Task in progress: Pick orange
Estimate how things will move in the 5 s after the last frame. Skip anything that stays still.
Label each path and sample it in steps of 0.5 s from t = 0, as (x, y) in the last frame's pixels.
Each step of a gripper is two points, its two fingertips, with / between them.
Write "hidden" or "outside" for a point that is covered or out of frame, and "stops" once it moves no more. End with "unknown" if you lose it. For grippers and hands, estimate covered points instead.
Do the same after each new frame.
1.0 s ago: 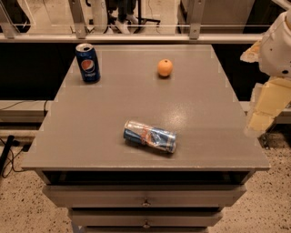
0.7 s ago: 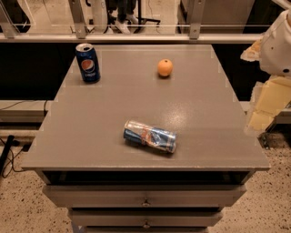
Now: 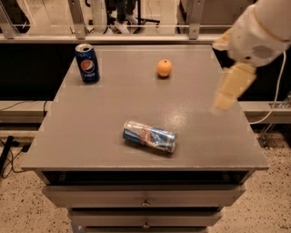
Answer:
robot gripper: (216, 111)/(213, 46) (195, 103)/(195, 42) (179, 95)/(192, 40) (169, 86)/(191, 46) (160, 81)/(186, 52) (158, 76)/(183, 52) (156, 71)/(181, 52) (154, 76)/(178, 54) (152, 82)/(176, 56) (155, 77)/(167, 61) (155, 71)/(162, 61)

